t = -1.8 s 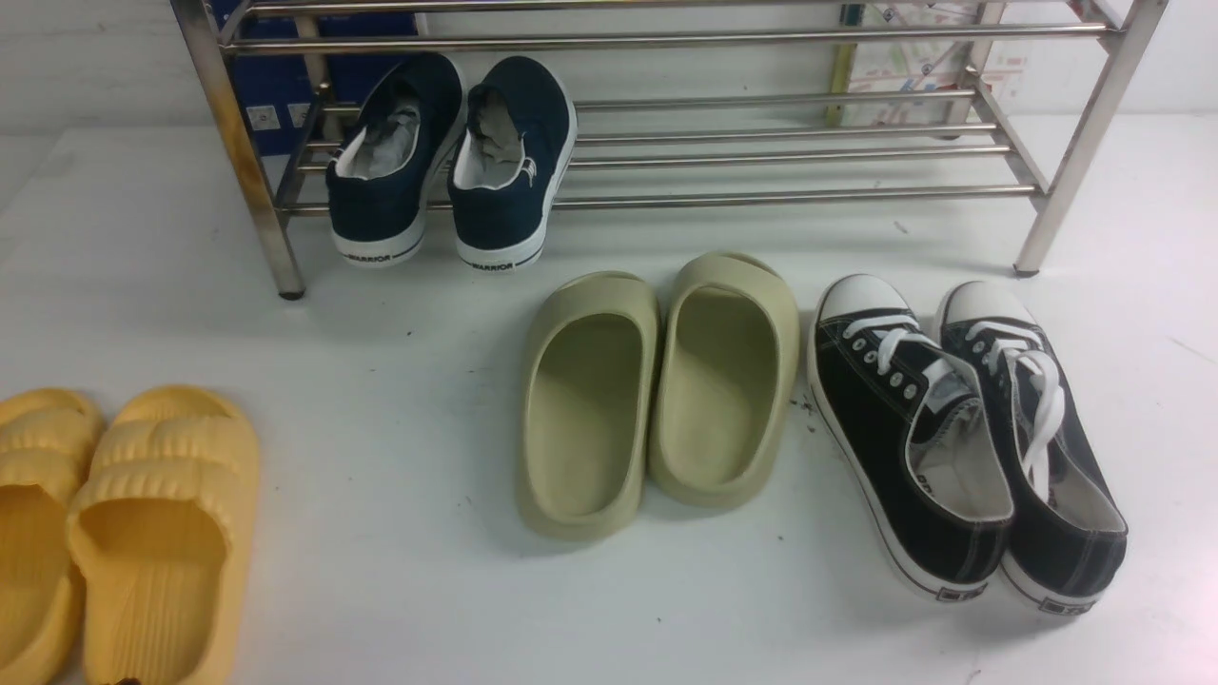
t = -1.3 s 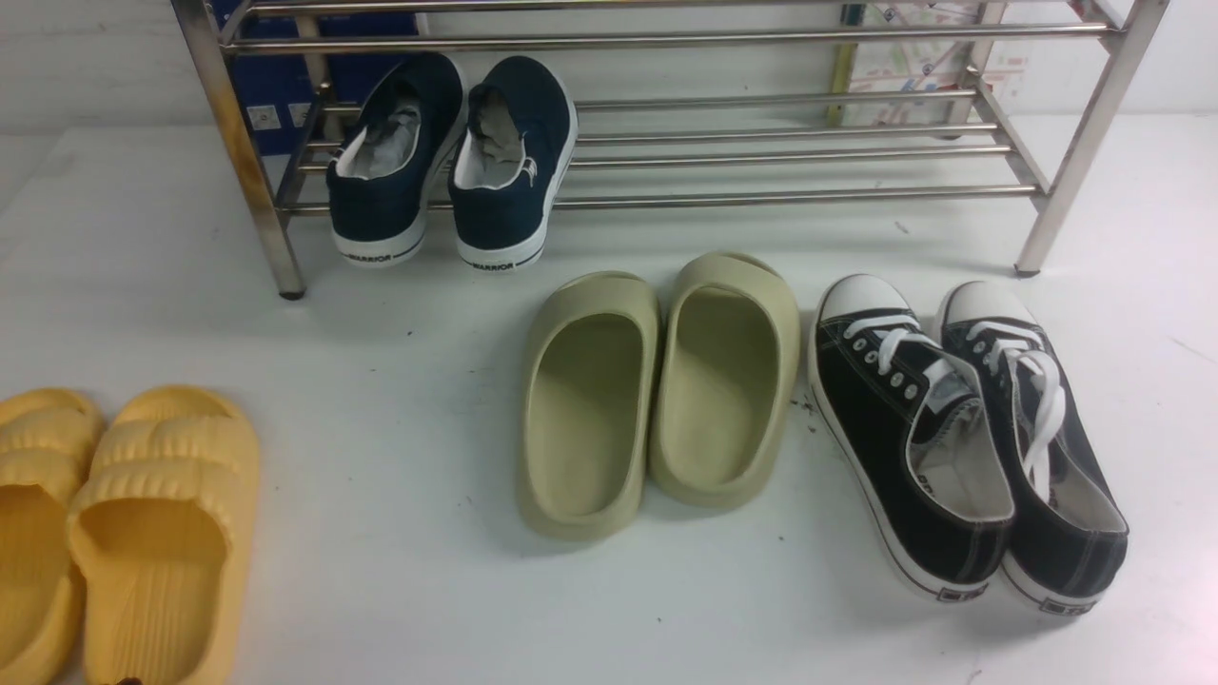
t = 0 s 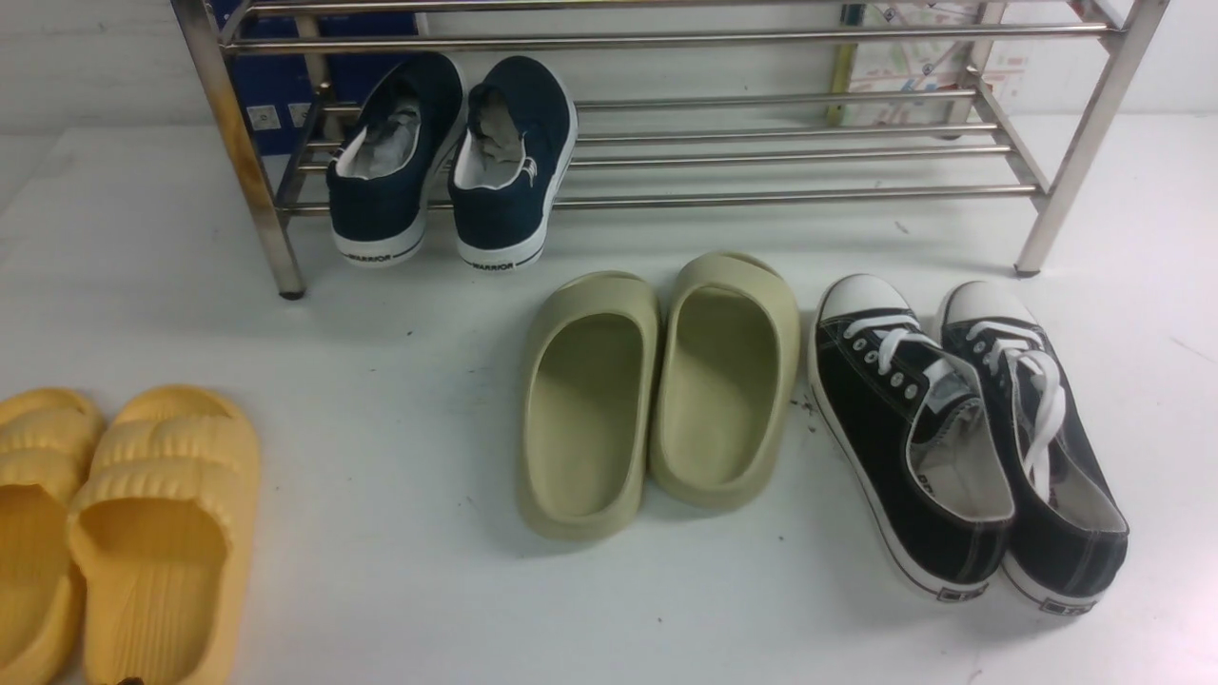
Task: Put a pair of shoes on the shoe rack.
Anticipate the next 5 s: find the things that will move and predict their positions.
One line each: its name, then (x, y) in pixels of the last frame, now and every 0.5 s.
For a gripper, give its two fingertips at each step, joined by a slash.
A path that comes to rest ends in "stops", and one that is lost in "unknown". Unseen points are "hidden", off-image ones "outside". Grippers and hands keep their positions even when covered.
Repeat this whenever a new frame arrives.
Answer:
black canvas sneaker with white laces: (912, 438) (912, 438) (912, 433) (912, 428) (933, 295) (874, 209) (856, 190) (831, 144) (811, 148) stops
robot's right gripper: outside (1031, 418)/(1073, 414) (870, 521)/(935, 503) (899, 508)/(902, 506) (900, 384)/(904, 383) (840, 288)/(843, 287) (813, 275)/(816, 275) (806, 201)/(808, 201) (779, 219)/(782, 219) (782, 203)/(802, 198) (776, 133)/(826, 126)

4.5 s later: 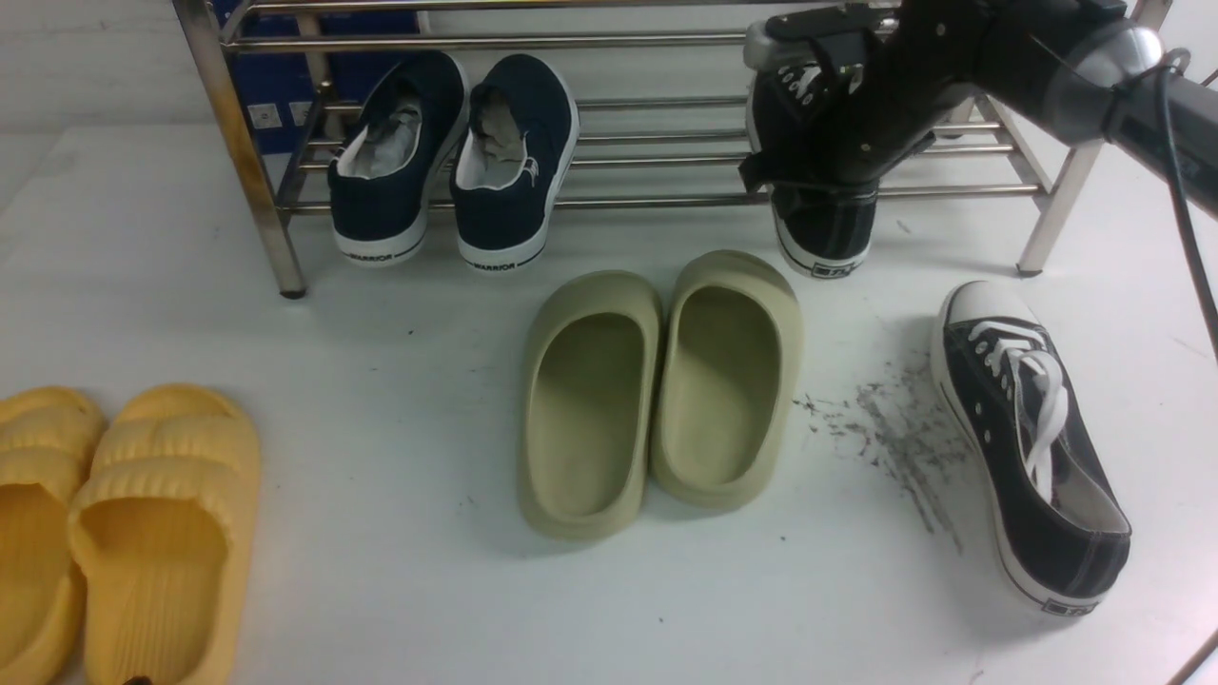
black canvas sneaker with white laces: (1030, 447) (1030, 447) (1030, 447) (1030, 447) (1030, 447) (1030, 447) (1030, 447) (1030, 447) (1039, 440) (1028, 456) (1024, 414)
robot's right gripper: (782, 203)/(802, 198) (776, 133)/(826, 126) (858, 262)/(859, 262) (846, 221)/(846, 220) (845, 213)/(848, 212) (887, 200)/(956, 189) (1032, 460)/(1106, 448) (1015, 534)/(1047, 524) (1038, 495)/(1052, 491) (1006, 515)/(1086, 490) (1020, 566)/(1039, 560)

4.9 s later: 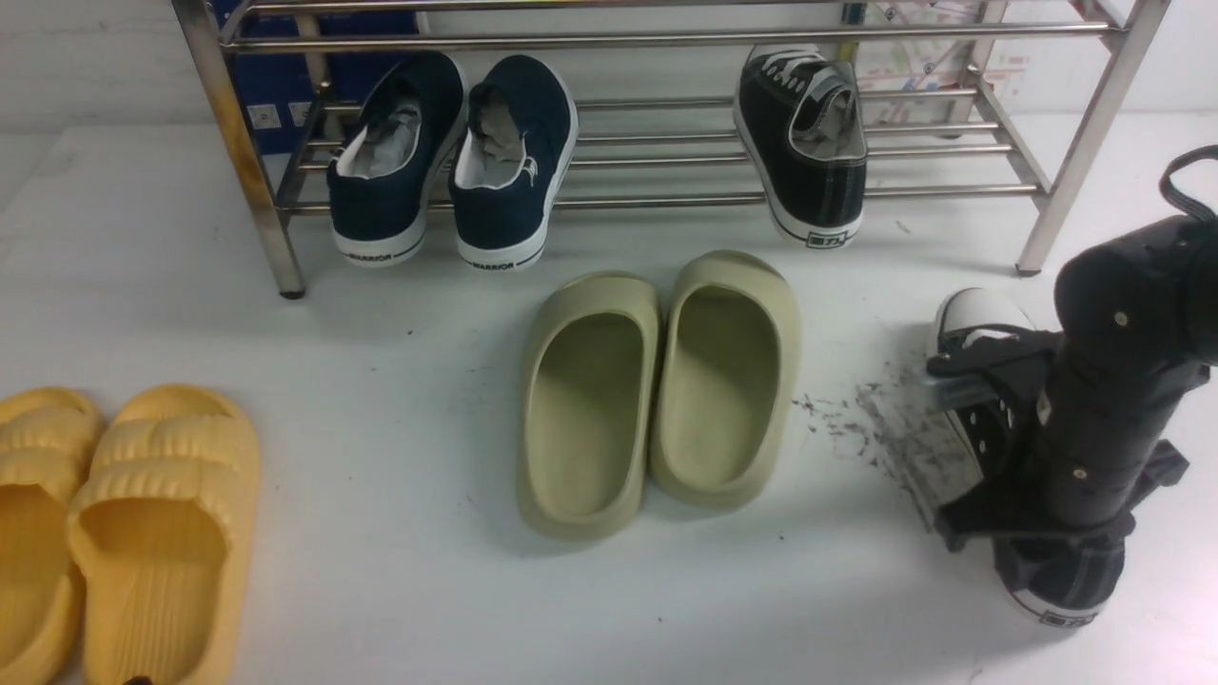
black canvas sneaker with white laces: (1026, 457) (1014, 245) (987, 247) (950, 204) (928, 159) (922, 154) (920, 159) (919, 160) (919, 155) (915, 145) (910, 139)
robot's right gripper: (1006, 576)/(1045, 563) (1014, 385)/(1032, 376) (974, 373)/(991, 366) (933, 305)/(948, 298) (913, 255)/(928, 248) (899, 247)/(926, 236) (893, 221)/(933, 207) (950, 148)/(991, 141) (984, 307)/(984, 307) (957, 248)/(957, 248) (947, 225)/(948, 225)

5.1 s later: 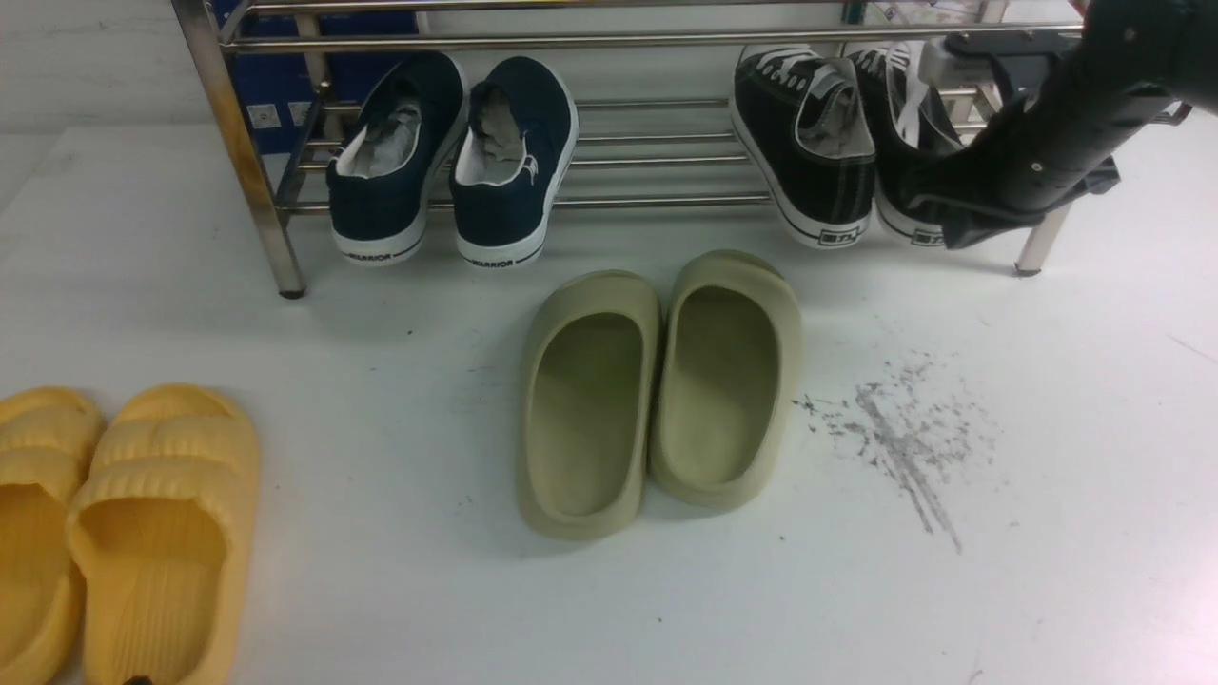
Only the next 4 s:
robot's right gripper: (951, 234)/(952, 234) (1029, 227)/(1034, 227) (1110, 270)/(1110, 270) (1165, 343)/(1166, 343) outside outside stops

